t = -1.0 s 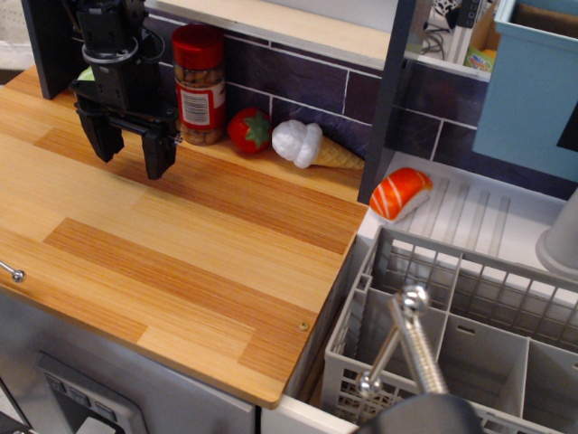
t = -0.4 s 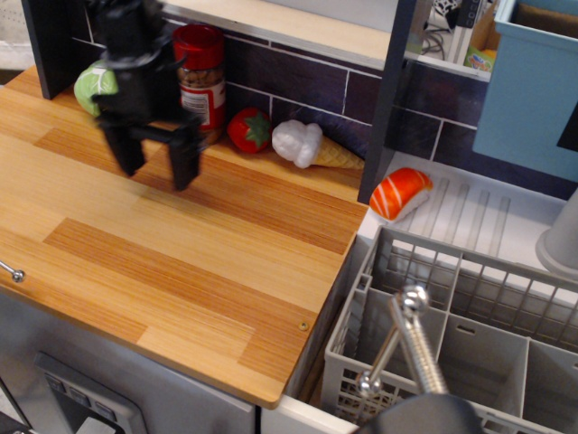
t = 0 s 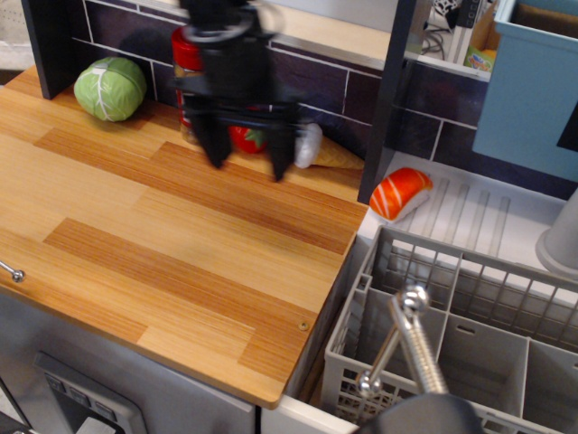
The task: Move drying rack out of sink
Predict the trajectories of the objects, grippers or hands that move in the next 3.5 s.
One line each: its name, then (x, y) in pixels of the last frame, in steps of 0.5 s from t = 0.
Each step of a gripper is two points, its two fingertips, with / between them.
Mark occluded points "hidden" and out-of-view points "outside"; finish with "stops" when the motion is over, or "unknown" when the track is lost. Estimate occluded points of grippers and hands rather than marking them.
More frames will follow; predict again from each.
gray plastic drying rack: (471, 348) (471, 348) (471, 348) (477, 350) (483, 353) (466, 317) (434, 256) (408, 208)
black robot gripper: (218, 166)/(279, 179) (345, 227)/(419, 235) (424, 284)/(505, 292) (435, 299)/(492, 306) (445, 314)/(479, 321) (426, 264)/(451, 271) (387, 171)/(413, 178) (357, 97)/(382, 103)

